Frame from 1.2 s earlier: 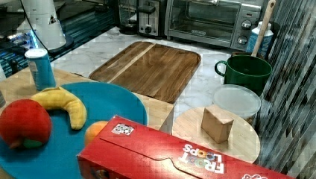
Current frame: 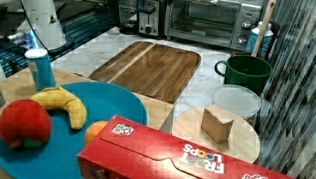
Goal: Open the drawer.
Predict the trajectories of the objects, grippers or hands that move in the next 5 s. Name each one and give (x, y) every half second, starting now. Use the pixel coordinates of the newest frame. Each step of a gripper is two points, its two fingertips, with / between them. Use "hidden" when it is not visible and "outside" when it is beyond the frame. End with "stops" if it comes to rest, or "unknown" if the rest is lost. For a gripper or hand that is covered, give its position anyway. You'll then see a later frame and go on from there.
wooden drawer with black handle: (89, 117) (89, 117) (89, 117) (89, 117) (89, 117) (89, 117) (89, 117) (89, 116) (92, 113) (95, 110) (106, 99)
black robot gripper: outside outside (119, 44)/(139, 39) (119, 58)/(140, 50) (117, 71)/(139, 62) (115, 84)/(137, 75) (110, 89)/(133, 81) (106, 92)/(130, 84) (113, 90)/(136, 82) (119, 88)/(142, 80) (130, 79)/(150, 71)

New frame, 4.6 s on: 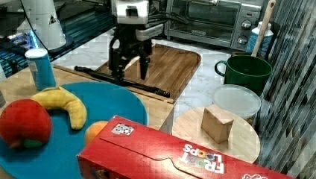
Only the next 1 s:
wooden drawer with black handle: (95, 110) (109, 97) (122, 83)
black robot gripper: (120, 88)/(143, 79) (132, 77)/(151, 69) (144, 67)/(159, 60)

